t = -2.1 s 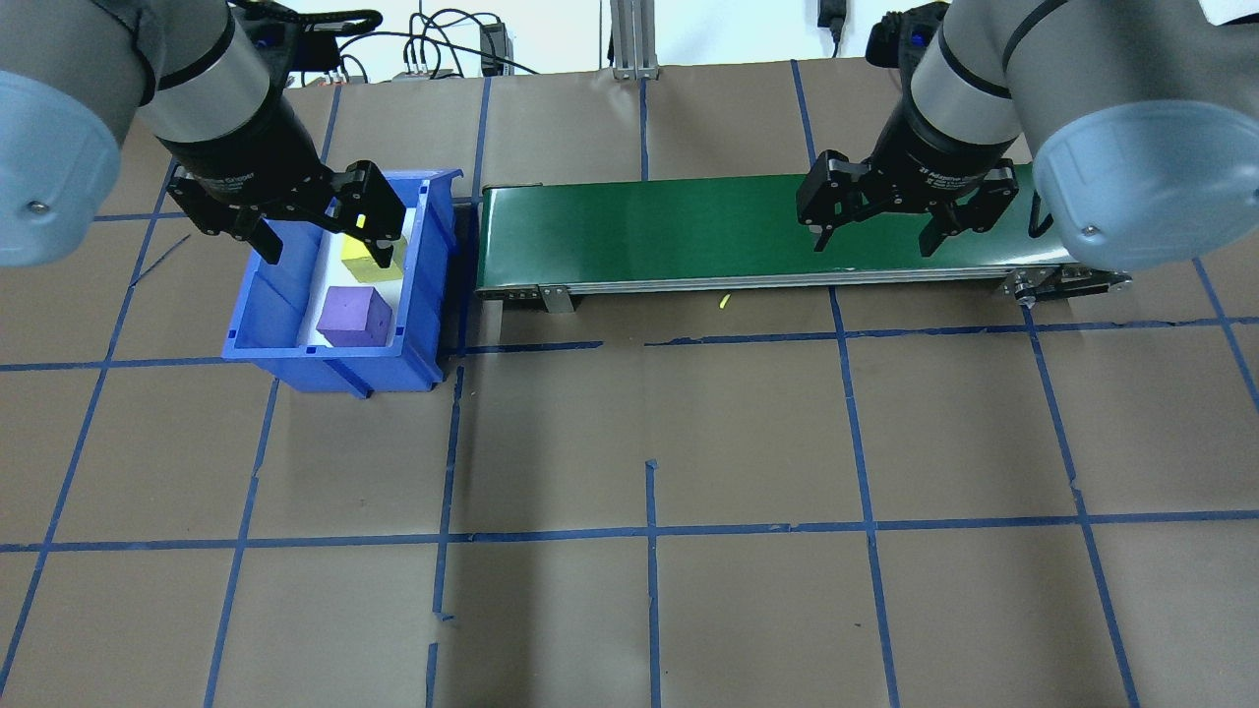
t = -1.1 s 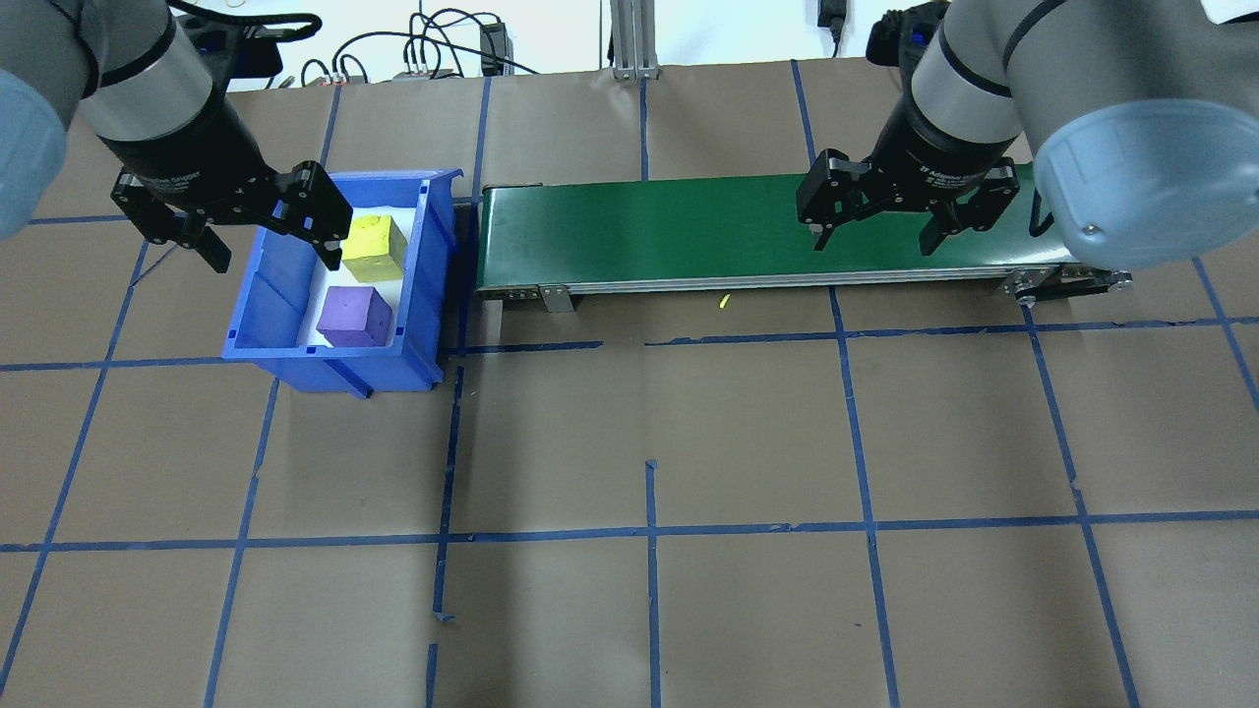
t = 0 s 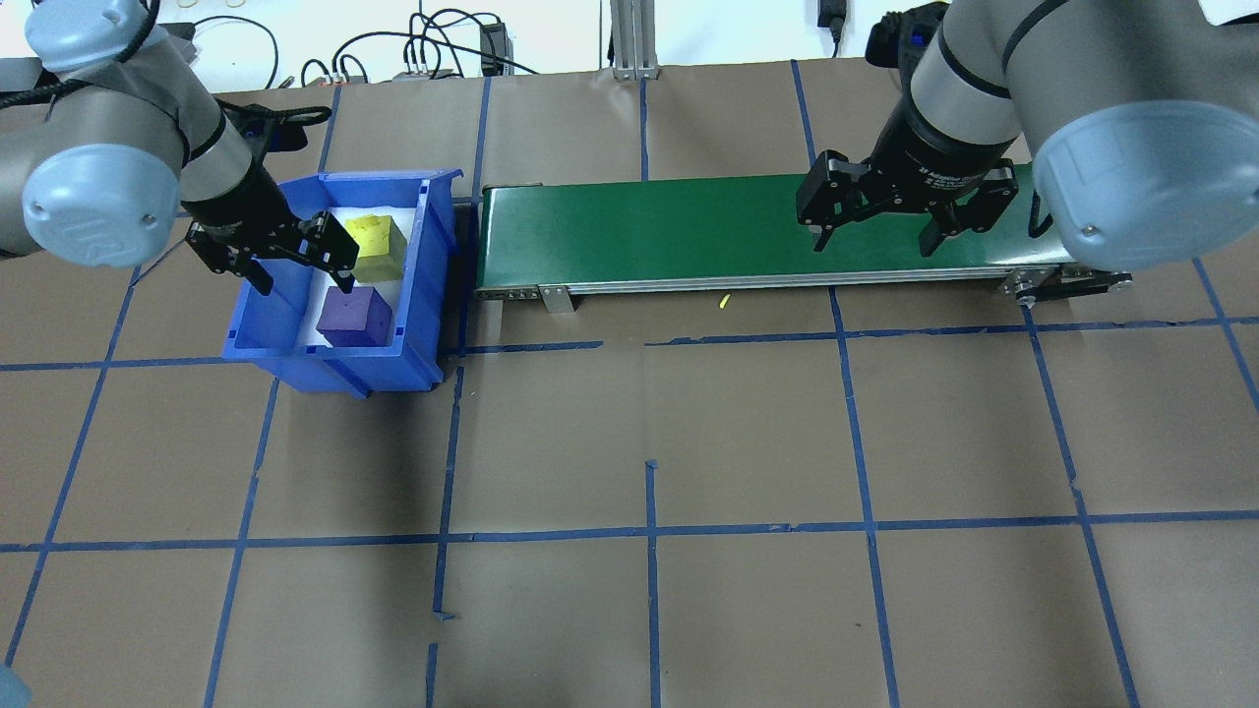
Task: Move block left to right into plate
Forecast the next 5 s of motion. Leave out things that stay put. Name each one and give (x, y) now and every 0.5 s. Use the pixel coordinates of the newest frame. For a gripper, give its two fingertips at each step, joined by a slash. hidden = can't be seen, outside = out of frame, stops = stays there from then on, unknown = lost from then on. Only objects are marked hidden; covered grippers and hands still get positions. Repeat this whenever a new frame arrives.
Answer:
purple block: (354, 317) (354, 317) (354, 314) (354, 307) (369, 265) (414, 234) (471, 223) (514, 226) (539, 229) (566, 230) (602, 229)
robot's left gripper: (270, 286)/(347, 285) (296, 306)/(367, 305) (333, 323)/(365, 323) (346, 315)/(365, 315) (337, 255)/(359, 255) (396, 230)/(420, 229) (467, 228)/(493, 225) (493, 228)/(545, 221) (505, 232)/(563, 222) (465, 200)/(531, 190) (382, 185)/(452, 175)

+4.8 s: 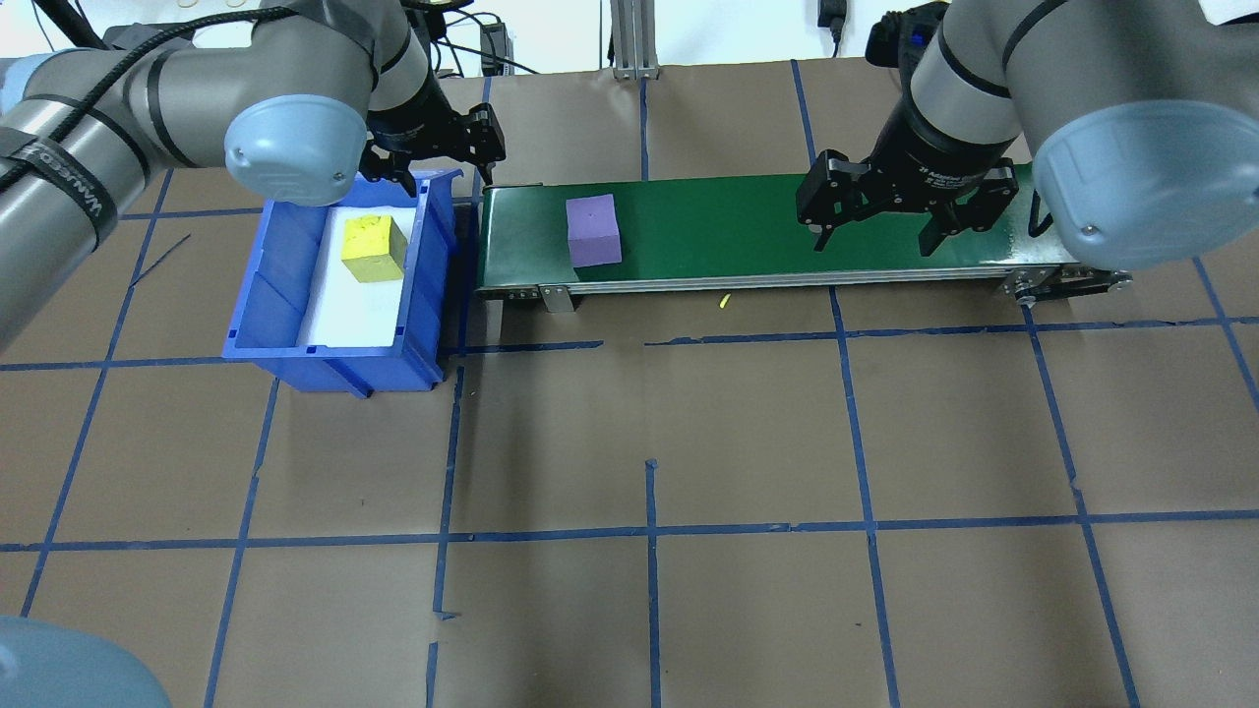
purple block: (592, 230) (621, 228) (646, 227) (674, 226) (699, 224) (729, 224) (753, 222) (780, 222) (806, 220) (833, 220) (857, 219)
yellow block: (374, 248) (374, 248) (374, 248) (374, 248) (372, 248) (359, 241) (342, 221) (401, 191) (479, 204) (520, 226) (536, 225)
robot's left gripper: (416, 189)/(486, 178) (340, 197)/(407, 189) (328, 216)/(391, 207) (334, 237)/(394, 227) (359, 248)/(385, 243) (348, 240)/(369, 237) (319, 219)/(344, 216) (389, 185)/(414, 182) (475, 196)/(498, 195) (508, 222)/(536, 221) (502, 221)/(569, 216)
robot's right gripper: (819, 242)/(919, 248) (819, 242)/(919, 248) (822, 251)/(922, 257) (828, 271)/(927, 277) (825, 274)/(922, 281) (825, 273)/(922, 279) (825, 273)/(922, 279) (877, 213)/(965, 229) (928, 166)/(1003, 182) (943, 174)/(1015, 186) (943, 176)/(1015, 188)

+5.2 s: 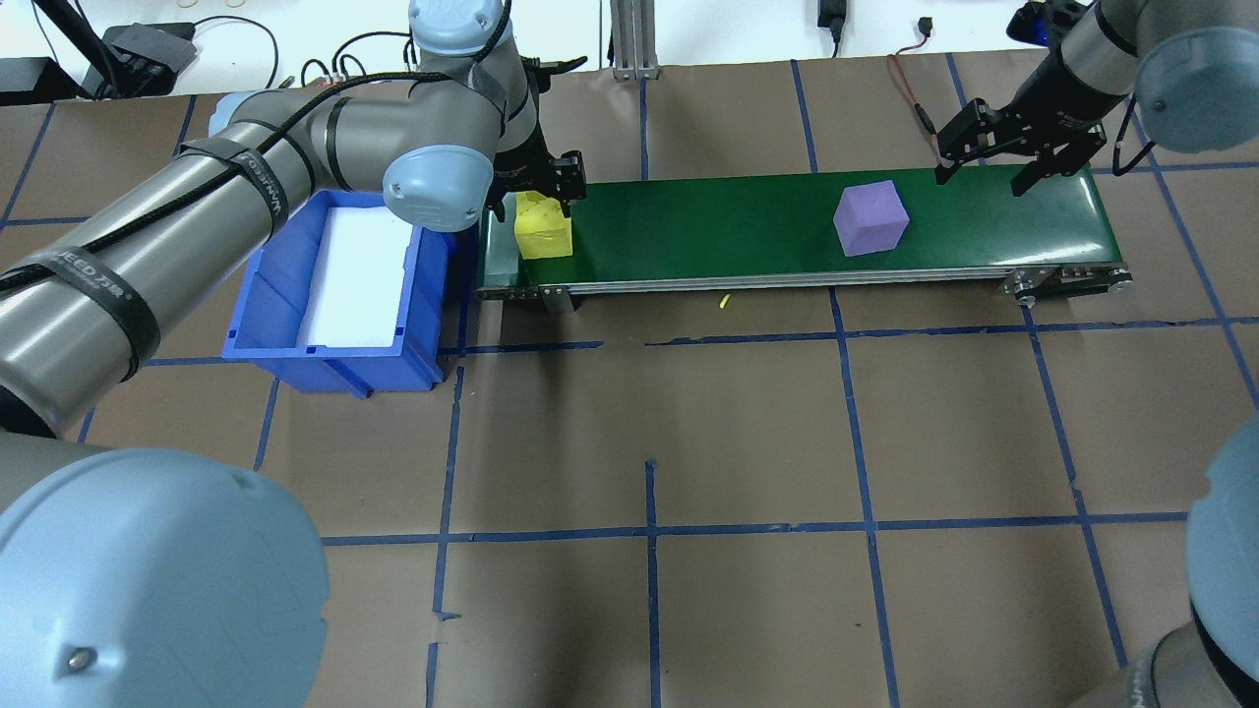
purple block: (869, 218) (896, 217) (922, 216) (942, 216) (963, 216) (1049, 222) (1221, 254) hidden hidden hidden hidden
yellow block: (543, 224) (570, 221) (593, 220) (618, 219) (643, 218) (667, 218) (691, 216) (717, 215) (743, 213) (768, 212) (795, 212)
robot's left gripper: (500, 214)/(570, 210) (444, 198)/(525, 193) (305, 240)/(406, 233) (242, 259)/(355, 255) (242, 255)/(350, 253) (250, 253)/(357, 253) (265, 262)/(370, 257) (267, 266)/(371, 259) stops
robot's right gripper: (941, 178)/(1013, 190) (940, 179)/(1012, 191) (935, 181)/(1003, 186) (921, 205)/(986, 207) (940, 217)/(957, 217) (1028, 212)/(1042, 213) (1240, 253)/(1254, 252) outside outside outside outside

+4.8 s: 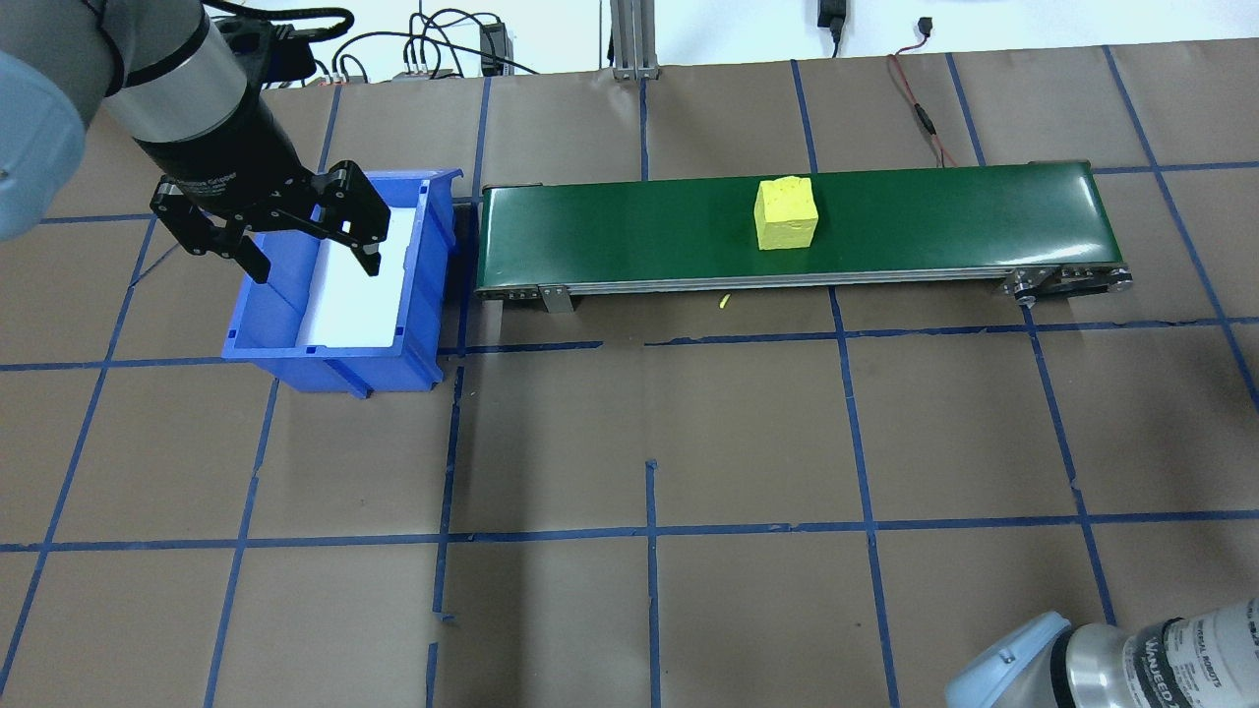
yellow block: (785, 212) (813, 211) (838, 210) (865, 208) (893, 208) (932, 208) (966, 207) hidden hidden hidden hidden
robot's right gripper: outside outside (1041, 218)/(1110, 213) (865, 178)/(934, 199) (862, 179)/(928, 196) (902, 212)/(926, 216) (1022, 216)/(1043, 220) outside outside outside outside

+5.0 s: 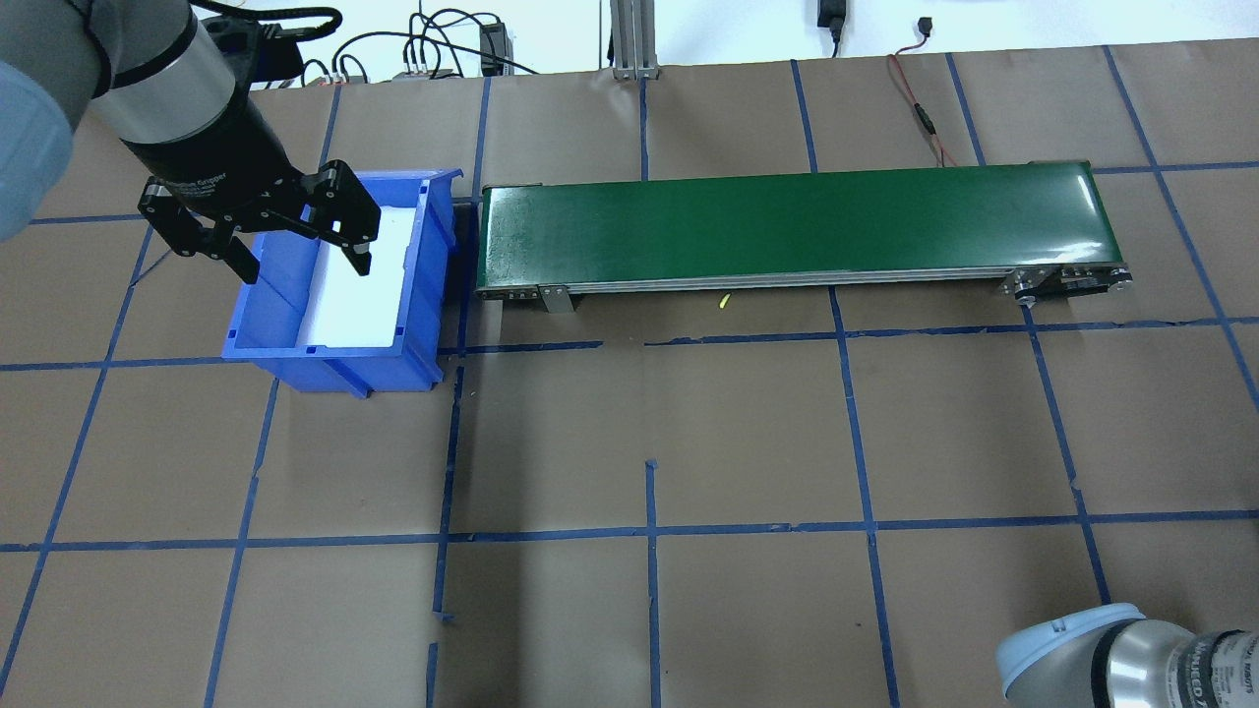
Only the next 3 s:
robot's right gripper: outside outside outside outside (1156, 240)/outside (930, 184)/(1051, 191) (895, 168)/(1010, 178)

